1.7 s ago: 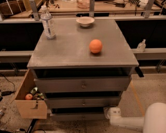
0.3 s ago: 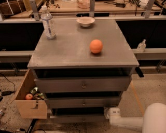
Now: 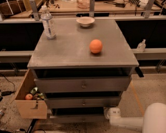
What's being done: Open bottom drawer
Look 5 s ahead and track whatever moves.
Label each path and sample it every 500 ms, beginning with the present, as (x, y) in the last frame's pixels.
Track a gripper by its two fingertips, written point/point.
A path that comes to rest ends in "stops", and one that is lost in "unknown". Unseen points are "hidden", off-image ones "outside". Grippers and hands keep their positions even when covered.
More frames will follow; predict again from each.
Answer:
white robot gripper: (105, 112)/(106, 116) (105, 112)/(105, 116) (105, 112)/(105, 116) (104, 112)/(105, 116) (103, 113)/(104, 117) (104, 113)/(105, 117) (104, 113)/(105, 117) (104, 113)/(105, 117) (104, 113)/(105, 117) (104, 112)/(105, 118) (103, 109)/(105, 119)

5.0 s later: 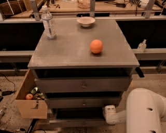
white robot gripper: (103, 109)/(105, 119) (103, 109)/(105, 119) (104, 109)/(105, 119) (104, 110)/(105, 119) (104, 110)/(105, 119) (103, 110)/(104, 119) (102, 110)/(103, 120) (101, 110)/(102, 121) stops

